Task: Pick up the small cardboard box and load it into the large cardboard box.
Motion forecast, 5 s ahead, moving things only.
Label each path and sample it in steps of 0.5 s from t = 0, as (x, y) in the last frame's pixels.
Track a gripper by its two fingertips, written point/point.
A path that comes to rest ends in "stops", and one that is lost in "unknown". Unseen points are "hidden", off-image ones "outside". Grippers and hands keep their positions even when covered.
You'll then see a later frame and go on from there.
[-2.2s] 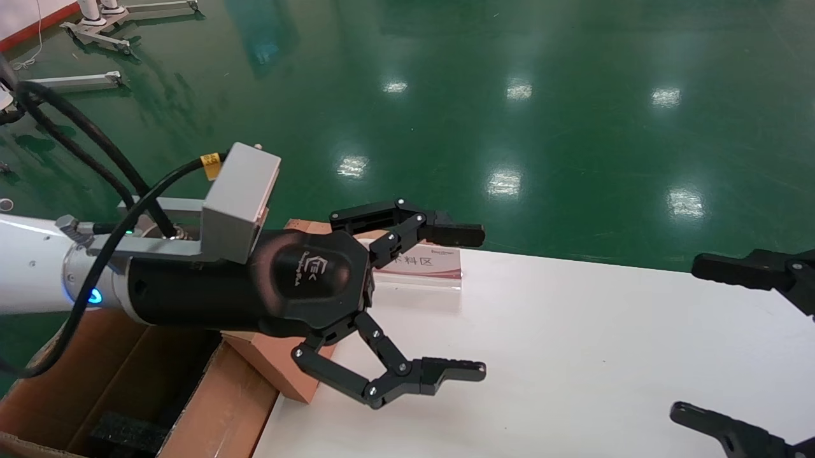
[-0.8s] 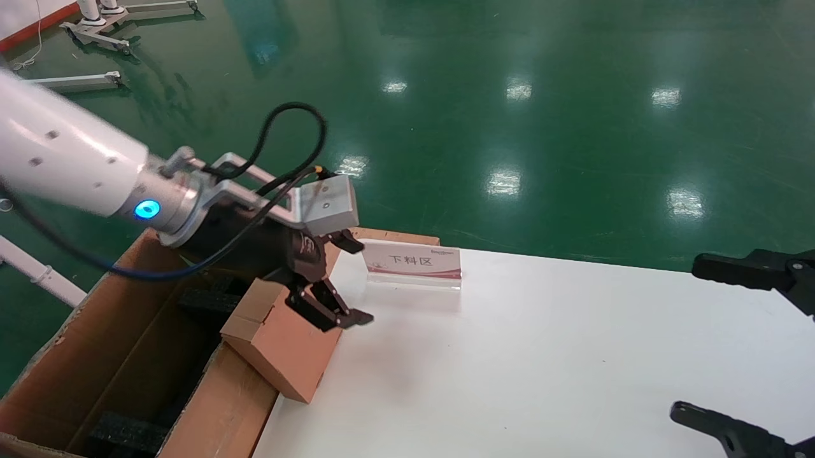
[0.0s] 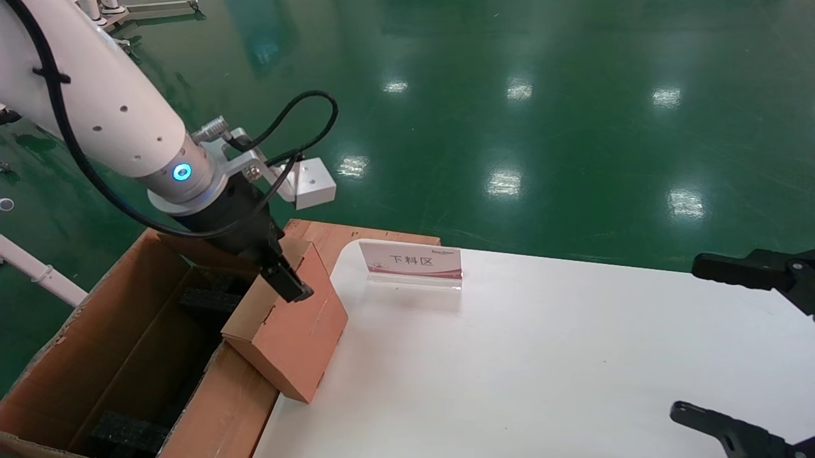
small cardboard box: (288, 319) (288, 319) (288, 319) (288, 319) (288, 319) (294, 317) (298, 313) (302, 252) (263, 84) (122, 22) (40, 121)
robot's left gripper: (323, 285)/(306, 235) (309, 300)/(288, 253) (302, 320)/(282, 274) (297, 332)/(277, 287) (298, 331)/(278, 286) (299, 326)/(282, 289) (297, 318)/(288, 298) (304, 268)/(297, 256) (249, 52)/(238, 43) outside (4, 117)/outside
robot's right gripper: outside outside outside outside outside outside (794, 448)/(802, 380) (792, 435)/(797, 389) outside/(810, 370) outside outside

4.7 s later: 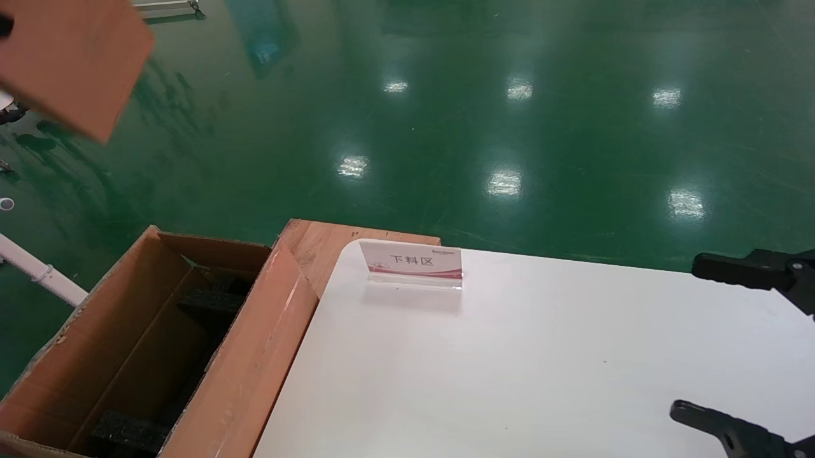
small cardboard box: (57, 34) (28, 179) (43, 228) (58, 276) (72, 302) (87, 314) (101, 326) (103, 329) (102, 331) (101, 332) (99, 340)
robot's left gripper: (8, 11)/outside (14, 182)/(2, 174) (34, 293)/(24, 286) (38, 290)/(29, 284) (57, 301)/(49, 297) (76, 321)/(68, 317) (101, 326)/(94, 322) (98, 322)/(90, 318) (99, 320)/(90, 316) (95, 325)/(87, 321) (89, 332)/(80, 328)

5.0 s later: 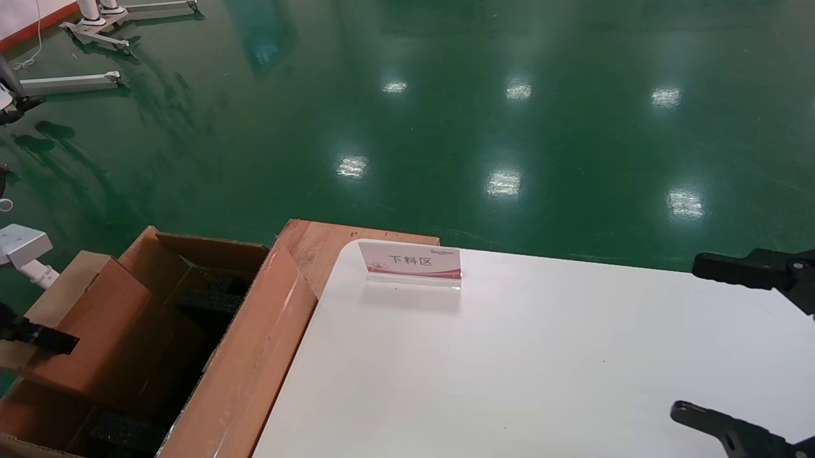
small cardboard box: (99, 340) (101, 343) (104, 347) (108, 351) (123, 358) (186, 379) stops
robot's left gripper: (89, 332)/(80, 328) (85, 337)/(76, 334) (86, 346)/(78, 343) (89, 351)/(80, 347) (91, 352)/(72, 344) (114, 334)/(80, 317) (195, 266)/(162, 238) (225, 230)/(194, 192) (292, 244)/(273, 189) (380, 289)/(375, 215) (456, 347)/(458, 245)

